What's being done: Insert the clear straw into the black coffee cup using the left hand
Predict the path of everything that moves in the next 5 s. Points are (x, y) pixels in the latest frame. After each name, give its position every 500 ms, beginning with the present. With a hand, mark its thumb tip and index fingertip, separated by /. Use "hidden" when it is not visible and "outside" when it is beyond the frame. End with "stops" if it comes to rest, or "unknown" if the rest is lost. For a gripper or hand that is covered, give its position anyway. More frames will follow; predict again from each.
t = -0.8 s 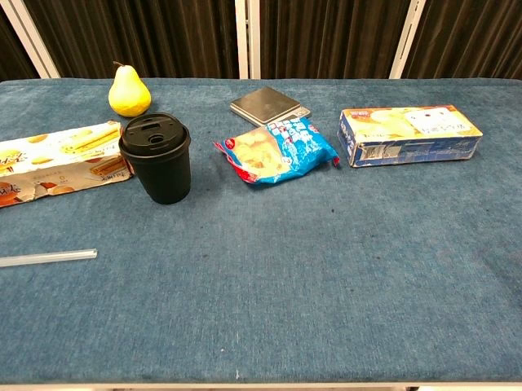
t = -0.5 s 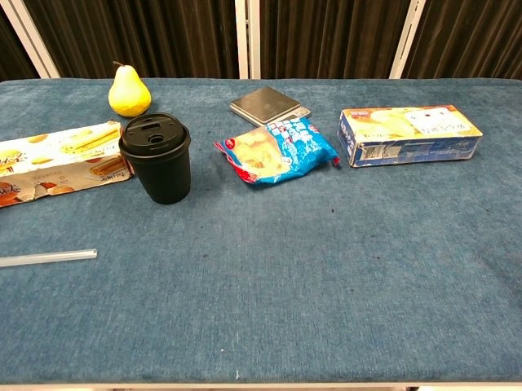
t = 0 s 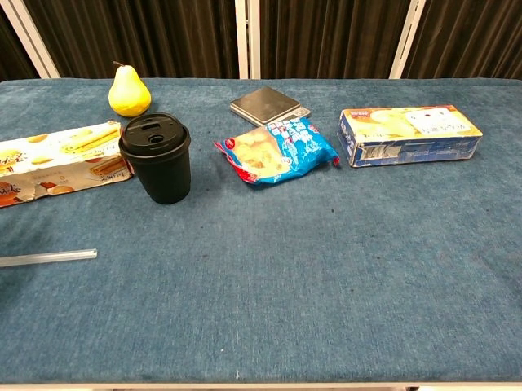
clear straw: (42, 258) (42, 258) (42, 258) (40, 260) (24, 192) (53, 79) (121, 39) (143, 53) (142, 64) (149, 81) (157, 112)
left robot hand: outside (1, 270)/(20, 242) (35, 268)/(47, 248) (46, 266)/(51, 254) (29, 198)/(31, 187) (50, 62)/(48, 57) (114, 1)/(109, 0) (139, 5)/(144, 1) (141, 19)/(149, 11) (148, 50)/(157, 40) (144, 67)/(152, 49)

